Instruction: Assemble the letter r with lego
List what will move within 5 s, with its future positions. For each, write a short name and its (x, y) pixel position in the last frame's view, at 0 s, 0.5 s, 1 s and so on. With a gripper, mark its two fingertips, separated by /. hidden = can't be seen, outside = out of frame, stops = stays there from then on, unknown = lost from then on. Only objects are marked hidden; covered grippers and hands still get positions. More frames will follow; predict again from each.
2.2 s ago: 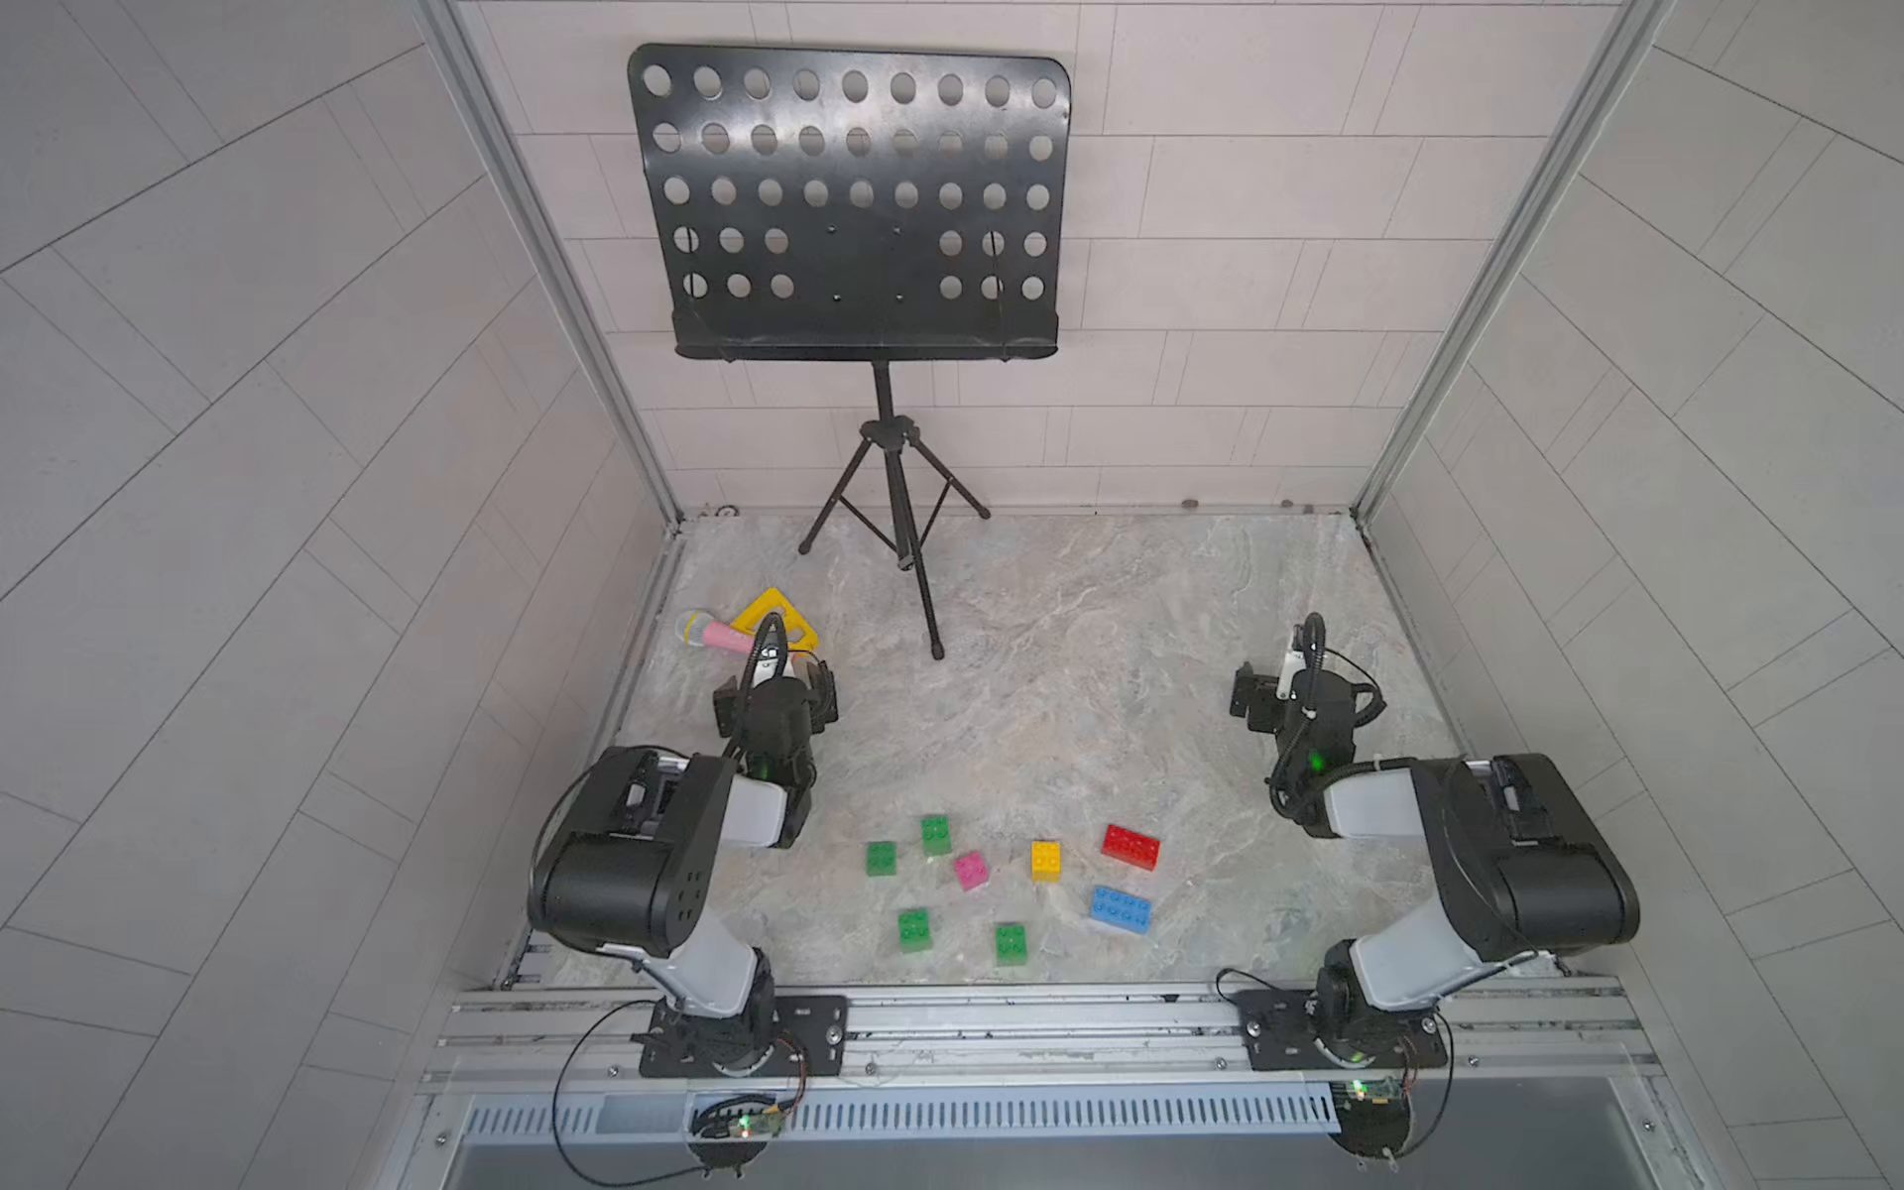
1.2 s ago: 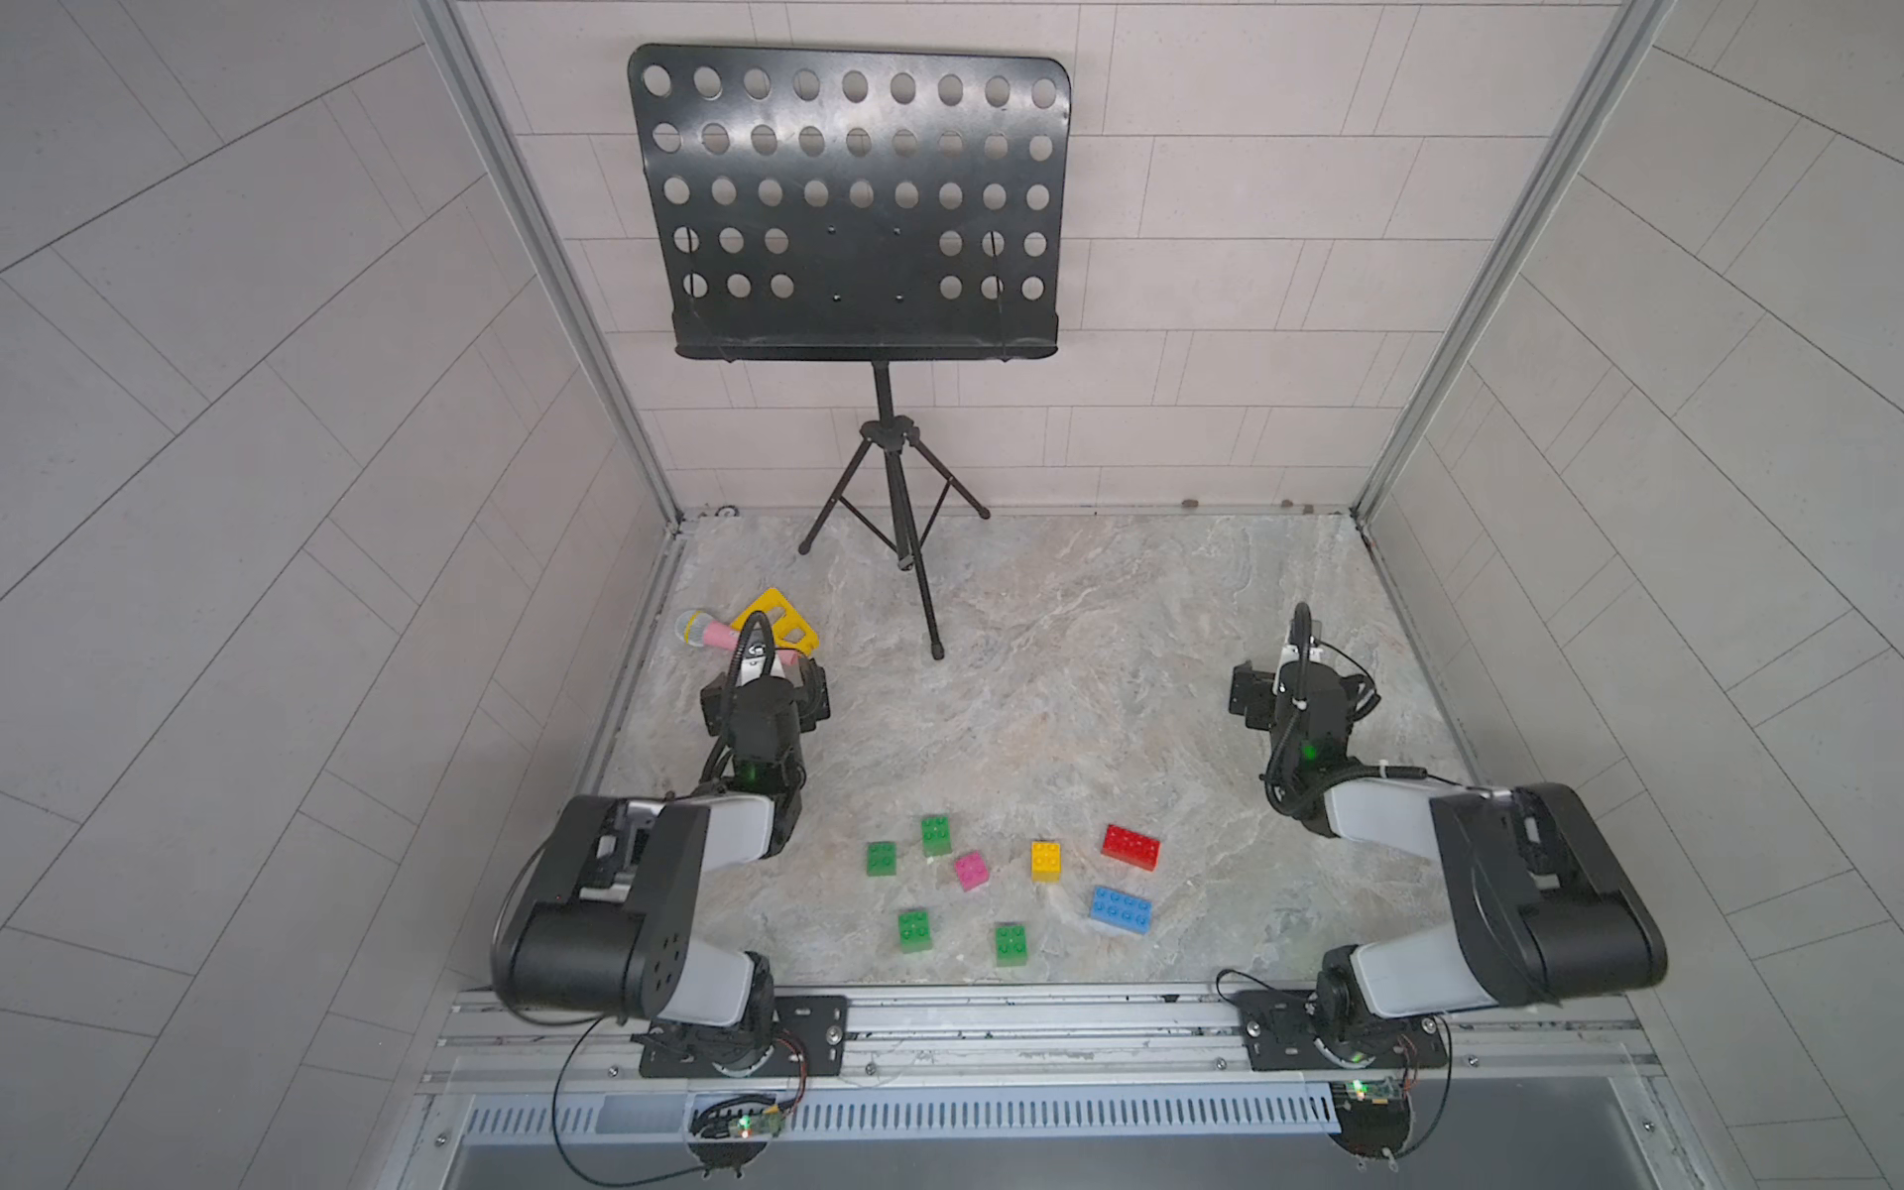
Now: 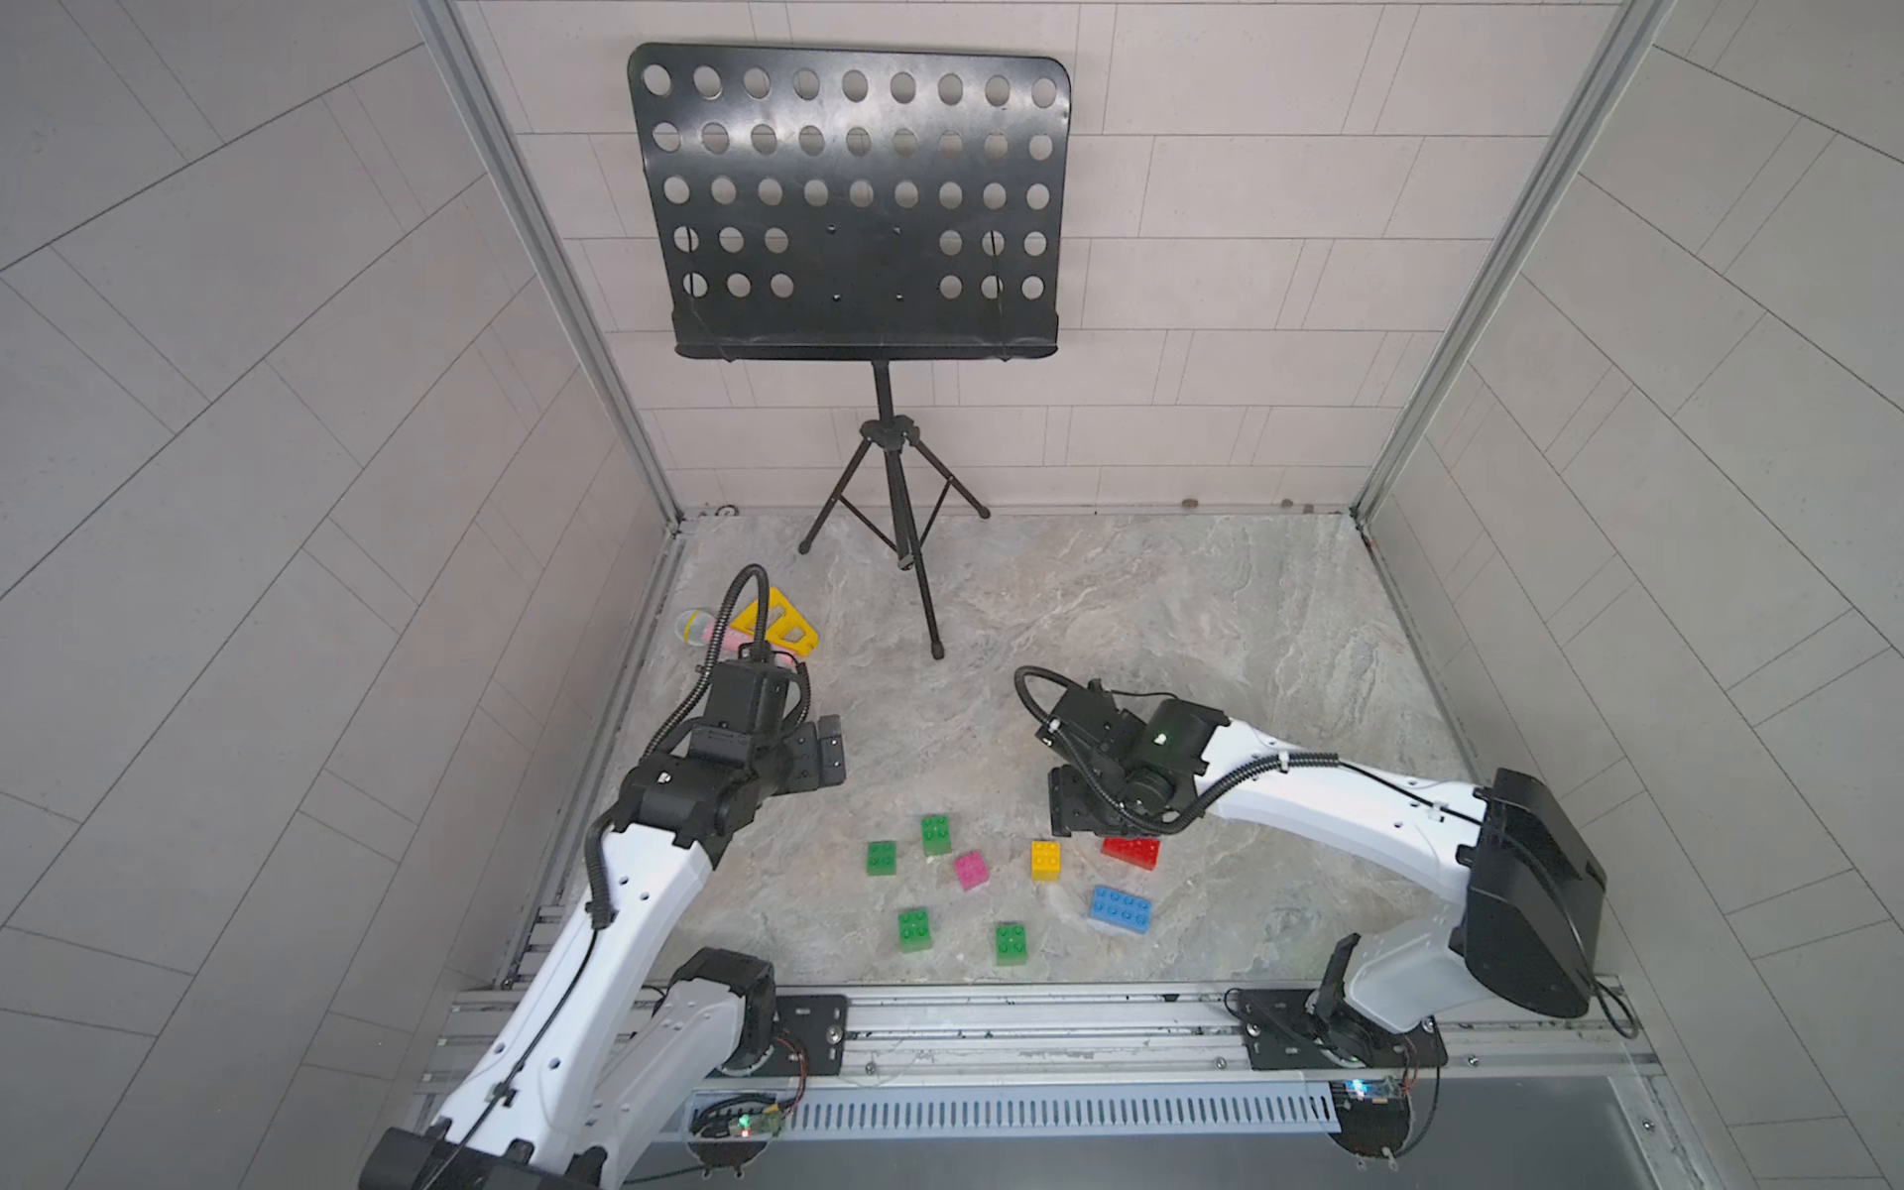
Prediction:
yellow square lego brick: (1044, 857) (1044, 858) (1044, 860) (1045, 860) (1039, 832) (976, 818) (950, 823) (937, 830) stops
left gripper: (765, 765)/(821, 762) (780, 776)/(837, 773) (785, 775)/(840, 772) (791, 778)/(844, 775) (794, 779)/(848, 776) (787, 791)/(841, 784) (758, 822)/(811, 809) (723, 857)/(776, 839) stops
right gripper: (1065, 815)/(1119, 815) (1020, 850)/(1073, 850) (1023, 858)/(1069, 858) (1028, 860)/(1065, 860) (1021, 832)/(1057, 832) (958, 818)/(994, 816) (932, 823)/(968, 819) (919, 830)/(955, 824) stops

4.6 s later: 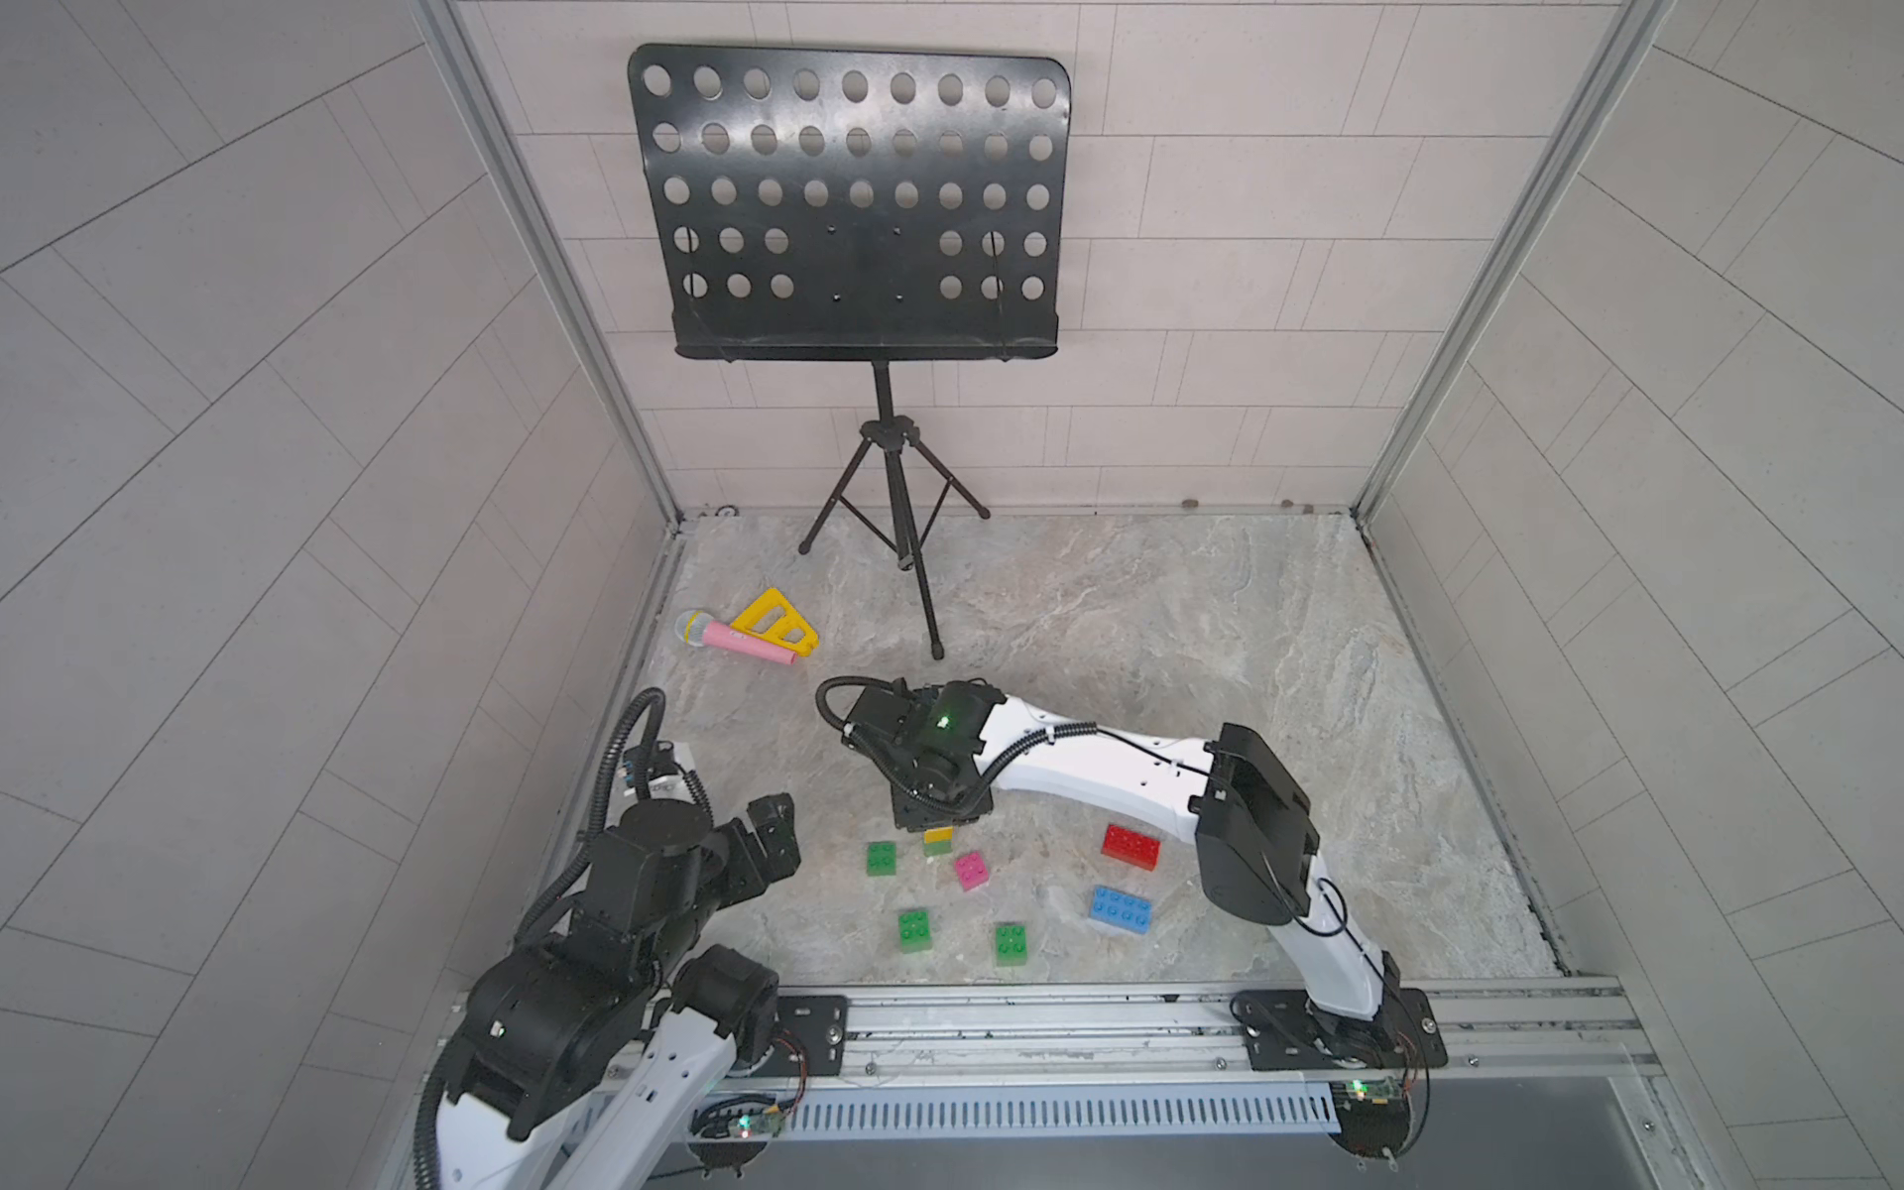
yellow square lego brick: (937, 830) (935, 828) (934, 827) (934, 827) (943, 833) (991, 823) (1017, 811) (1044, 803) stops
green square lego brick: (934, 839) (934, 839) (934, 839) (934, 839) (940, 843) (990, 832) (1017, 820) (1044, 812) stops
right gripper: (919, 830)/(955, 824) (917, 828)/(953, 824) (916, 827)/(952, 824) (916, 827)/(952, 821) (925, 836)/(958, 823) (975, 828)/(1006, 811) (1003, 817)/(1032, 799) (1029, 812)/(1059, 794) (1029, 791)/(1080, 774) (1082, 832)/(1131, 810) (1108, 846)/(1154, 825)

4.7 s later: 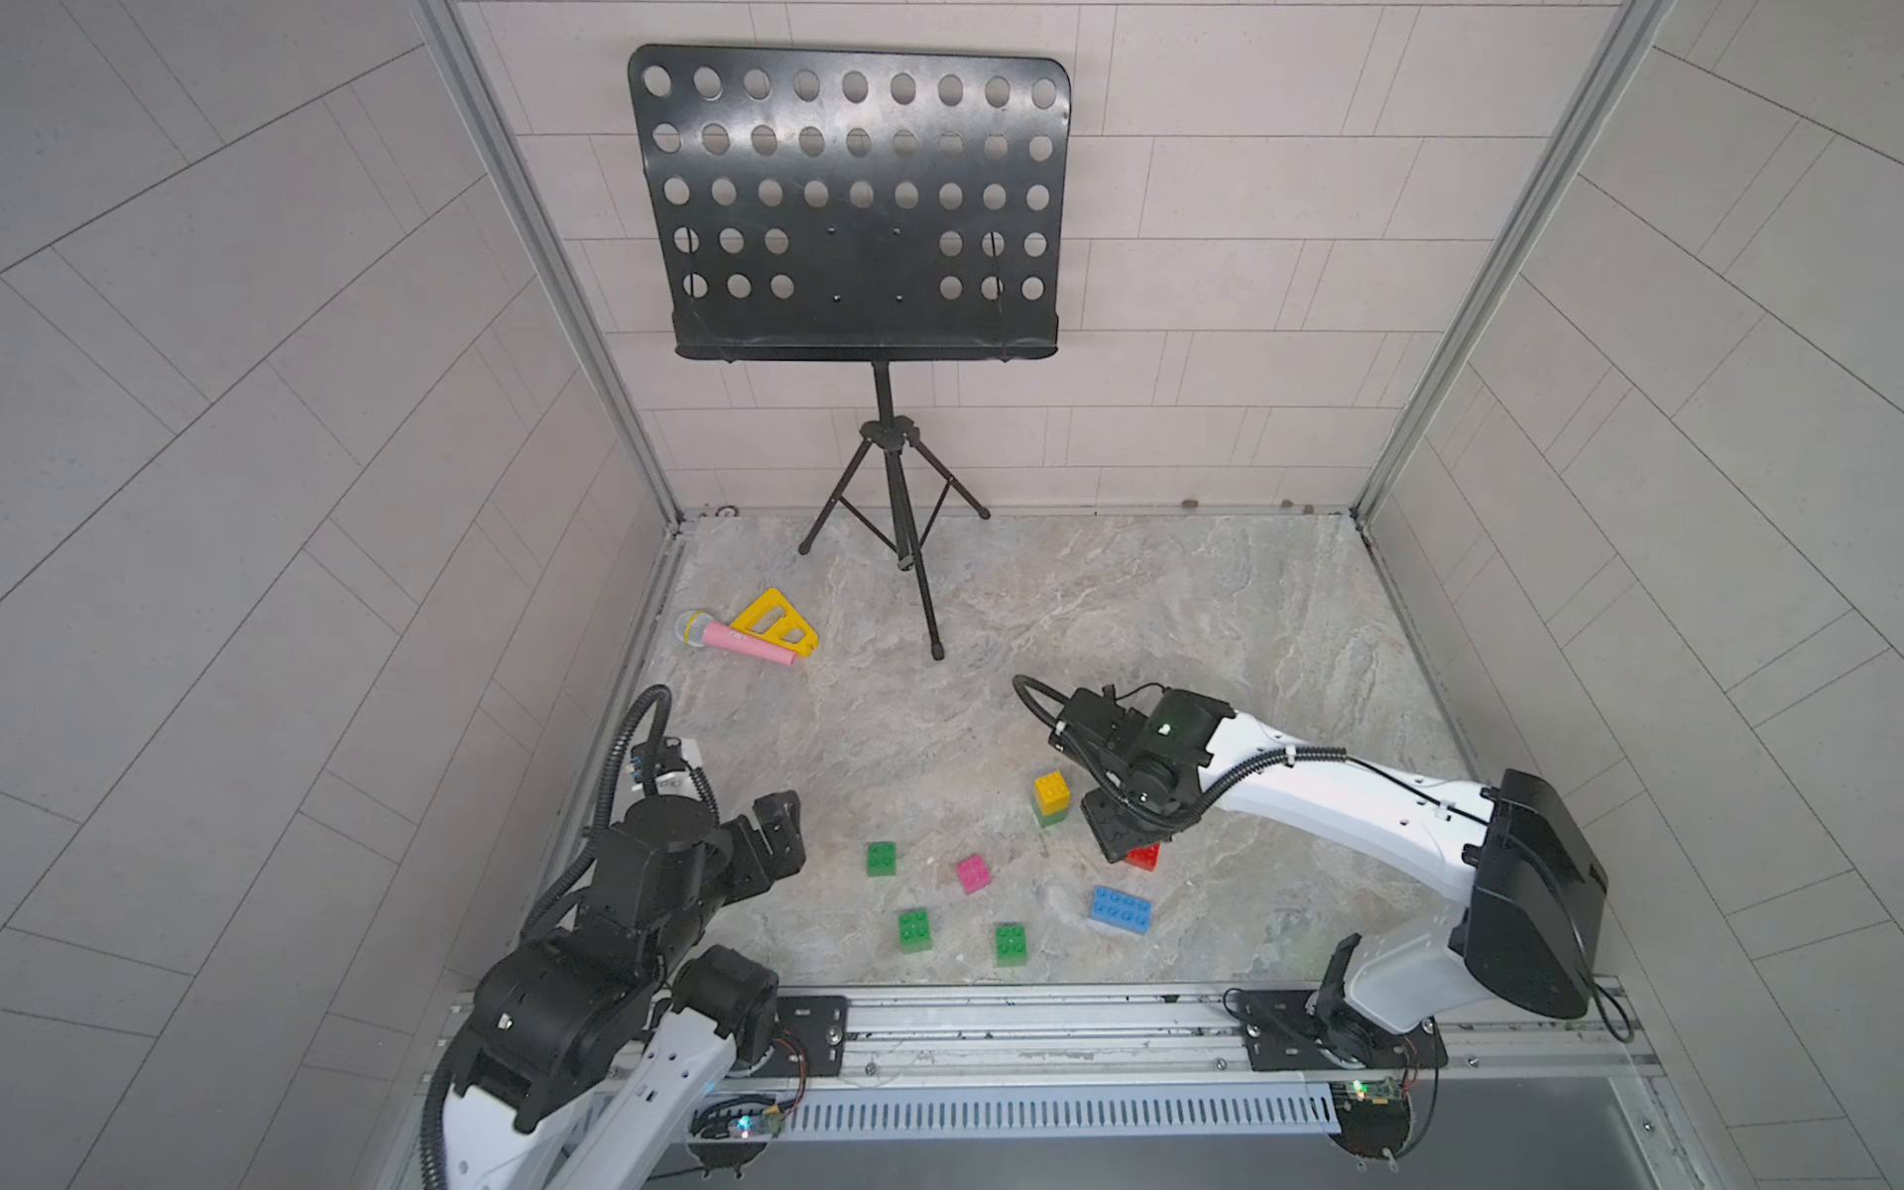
red long lego brick: (1131, 845) (1136, 843) (1140, 841) (1145, 839) (1148, 836) (1150, 838) (1151, 814) (1101, 782) (1000, 807) (960, 834) (959, 841)
right gripper: (1104, 848)/(1151, 824) (1111, 845)/(1155, 826) (1118, 842)/(1159, 828) (1125, 839)/(1163, 830) (1131, 827)/(1166, 824) (1132, 831)/(1168, 826) (1133, 809)/(1169, 804) (1083, 781)/(1119, 775) (982, 808)/(1017, 797) (942, 837)/(975, 822) (941, 843)/(974, 828)

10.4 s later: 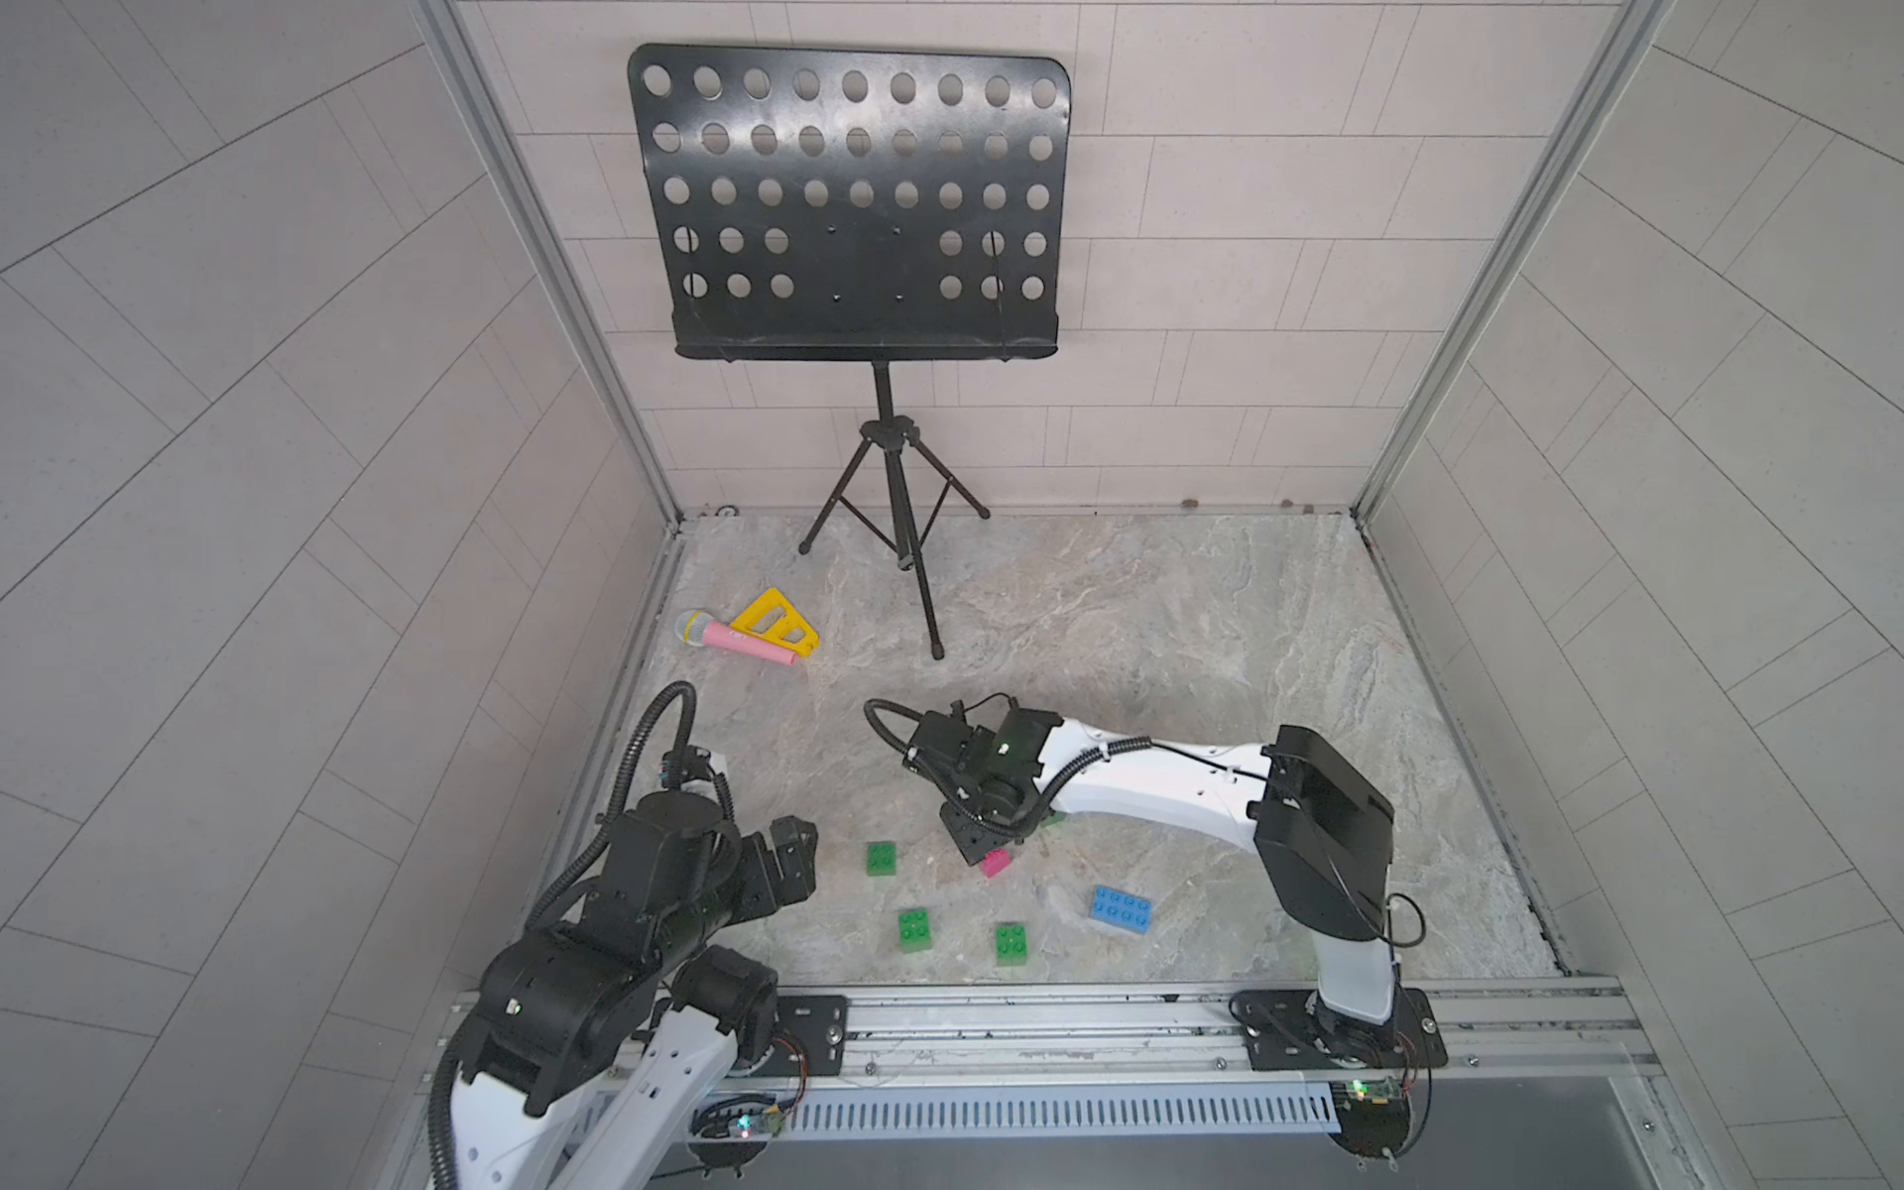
right gripper: (967, 854)/(997, 836) (964, 857)/(994, 839) (964, 860)/(994, 842) (964, 862)/(994, 844) (964, 860)/(994, 842) (964, 857)/(994, 839) (961, 857)/(991, 839) (961, 852)/(991, 834) (957, 843)/(989, 825) (955, 833)/(988, 815) (937, 765)/(970, 747)

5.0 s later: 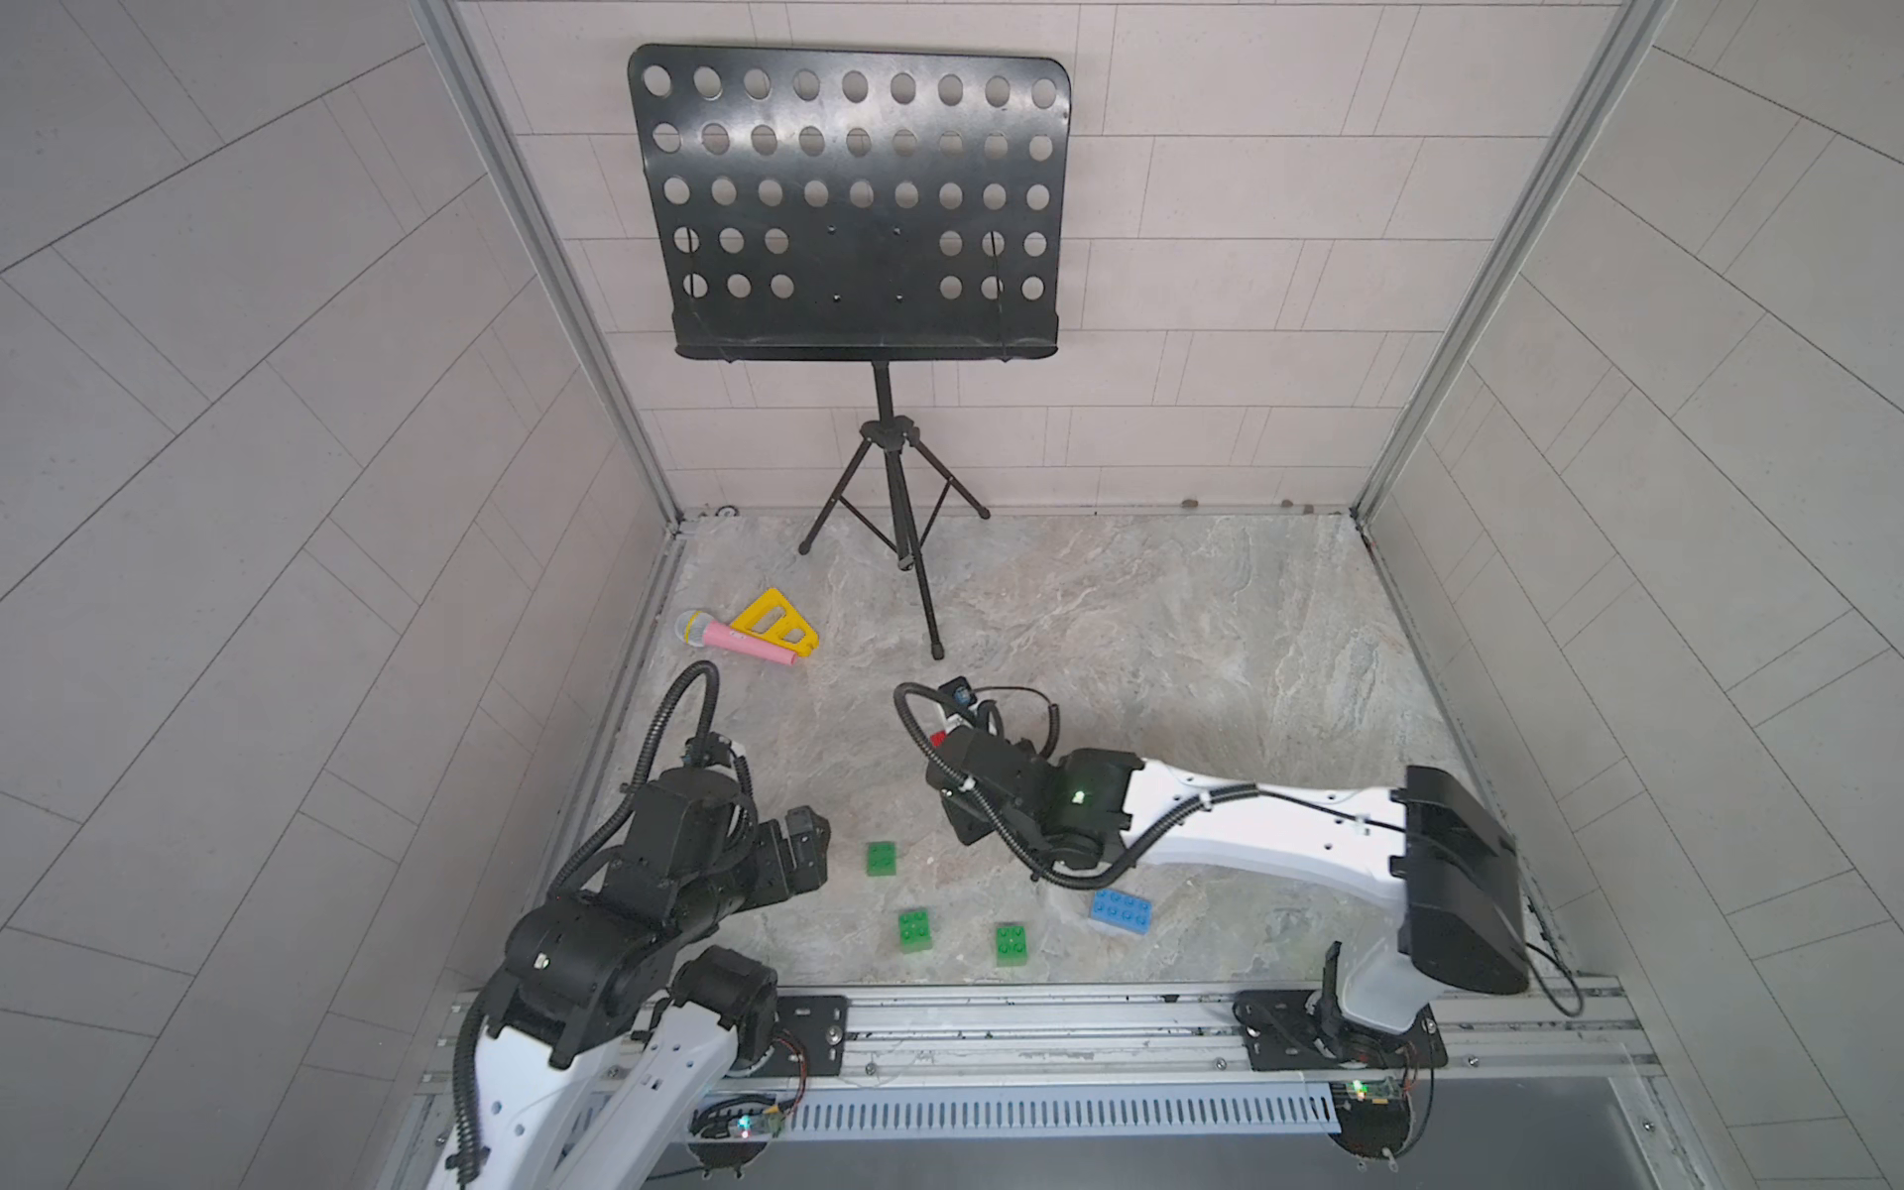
red long lego brick: (946, 750) (1077, 753) (1064, 774) hidden hidden hidden hidden hidden hidden hidden hidden
left gripper: (762, 872)/(815, 860) (833, 782)/(887, 765) (917, 759)/(960, 746) (969, 746)/(999, 727) (994, 751)/(1018, 728) (1002, 753)/(1026, 729) (1005, 753)/(1029, 729) (1013, 760)/(1042, 734) (1020, 770)/(1051, 744) (1025, 780)/(1058, 753) (1029, 789)/(1061, 763)
right gripper: (937, 765)/(970, 747) (1065, 765)/(1098, 750) (1052, 783)/(1085, 768) stops

